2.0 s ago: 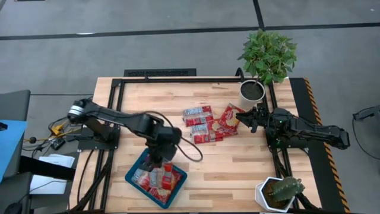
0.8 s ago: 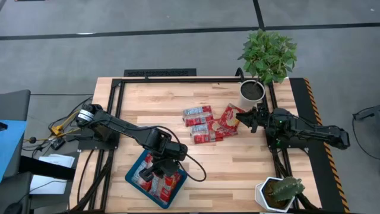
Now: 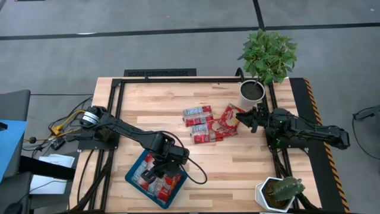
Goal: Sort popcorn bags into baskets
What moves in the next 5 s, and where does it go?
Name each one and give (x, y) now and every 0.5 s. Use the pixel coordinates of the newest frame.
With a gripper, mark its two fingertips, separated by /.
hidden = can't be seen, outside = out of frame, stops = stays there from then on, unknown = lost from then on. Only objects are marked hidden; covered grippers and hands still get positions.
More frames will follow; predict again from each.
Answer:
red popcorn bag: (198, 116) (198, 116) (198, 116) (198, 116) (199, 116) (200, 115) (202, 115) (195, 119) (186, 126) (181, 131) (181, 131)
robot's left gripper: (164, 177)/(162, 178) (172, 168)/(166, 175) (187, 122)/(190, 129) (181, 112)/(187, 113) (183, 116)/(190, 116) (185, 116)/(187, 116) (191, 115)/(191, 115) (188, 114)/(188, 114) (180, 125)/(180, 125) (177, 121)/(178, 122) (172, 122)/(180, 127)

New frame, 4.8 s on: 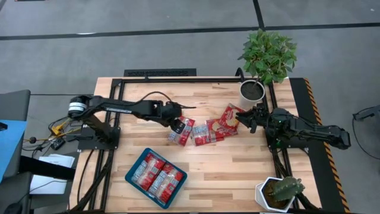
red popcorn bag: (181, 131) (181, 131) (188, 131) (187, 130) (171, 147) (155, 163) (147, 170) stops
robot's left gripper: (174, 120)/(180, 124) (174, 125)/(182, 129) (179, 130)/(180, 130) (182, 128)/(182, 128) (170, 142)/(170, 142) (148, 159)/(148, 159) (143, 165)/(143, 165) (141, 164)/(142, 165) (148, 160)/(154, 163) (183, 120)/(188, 122) (206, 113)/(211, 116)

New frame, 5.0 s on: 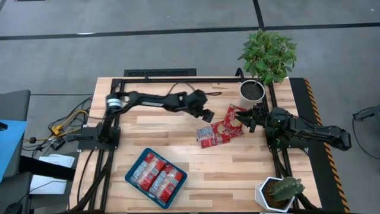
red popcorn bag with yellow picture: (227, 129) (228, 129) (227, 129) (218, 133) (201, 148) (180, 163) (168, 177) (167, 180) (166, 183) stops
red popcorn bag with yellow picture: (235, 118) (235, 118) (235, 117) (241, 123) stops
robot's left gripper: (206, 113)/(211, 116) (216, 125)/(220, 127) (217, 127)/(217, 127) (214, 128)/(214, 128) (195, 143)/(195, 143) (172, 165)/(172, 165) (159, 180)/(159, 180) (160, 187)/(160, 187) (160, 189)/(161, 190) (160, 171)/(168, 173) (181, 122)/(190, 125)

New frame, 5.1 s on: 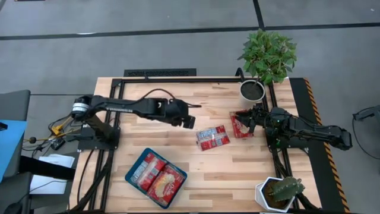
red popcorn bag: (213, 138) (213, 138) (218, 138) (221, 140) (218, 140) (213, 140) (208, 140) (208, 140) (208, 141) (208, 141) (208, 146)
robot's left gripper: (182, 120)/(191, 123) (191, 130)/(199, 130) (196, 137)/(204, 136) (203, 140)/(204, 140) (210, 139)/(210, 139) (202, 134)/(202, 134) (199, 134)/(199, 134) stops
robot's right gripper: (235, 117)/(237, 113) (235, 117)/(237, 113) (235, 117)/(237, 113) (236, 117)/(237, 113) (236, 117)/(237, 113) (236, 117)/(237, 113) (234, 123)/(235, 119) (228, 127)/(229, 119) (217, 132)/(215, 122) (208, 136)/(204, 127) (209, 140)/(204, 134)

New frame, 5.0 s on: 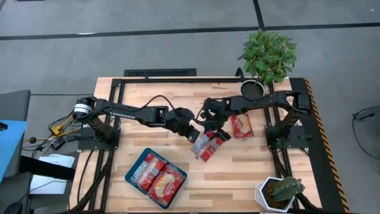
red popcorn bag: (208, 146) (208, 146) (208, 146) (208, 146) (209, 147) (204, 147) (180, 162) (151, 168) (147, 171) stops
robot's left gripper: (198, 132)/(198, 132) (199, 133)/(200, 134) (200, 135)/(206, 141) (197, 141)/(204, 146) (199, 146)/(199, 146) (202, 143)/(202, 143) (179, 156)/(179, 156) (151, 164)/(151, 164) (144, 168)/(144, 168) (144, 167)/(144, 167) (140, 163)/(141, 165)
robot's right gripper: (209, 140)/(204, 134) (227, 139)/(224, 135) (243, 139)/(242, 134) (242, 133)/(242, 129) stops

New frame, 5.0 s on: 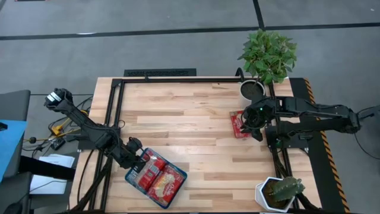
red popcorn bag with yellow picture: (241, 124) (241, 124) (241, 124) (238, 125) (229, 129) (223, 130) (213, 131) (201, 132) (197, 132) stops
robot's left gripper: (140, 163)/(141, 165) (138, 165)/(143, 168) (152, 138)/(156, 139) (156, 124)/(161, 124) (165, 123)/(170, 123) (182, 126)/(187, 127) (184, 126)/(189, 127) (185, 125)/(190, 126) (186, 128)/(193, 130) (188, 129)/(195, 131) (190, 132)/(197, 133)
robot's right gripper: (241, 132)/(241, 128) (239, 124)/(240, 121) (242, 123)/(242, 123) (235, 130)/(235, 129) (204, 131)/(204, 131) (234, 125)/(235, 125) (226, 131)/(227, 131) (210, 132)/(210, 132) (212, 131)/(213, 131) (206, 135)/(207, 135) (203, 135)/(204, 135)

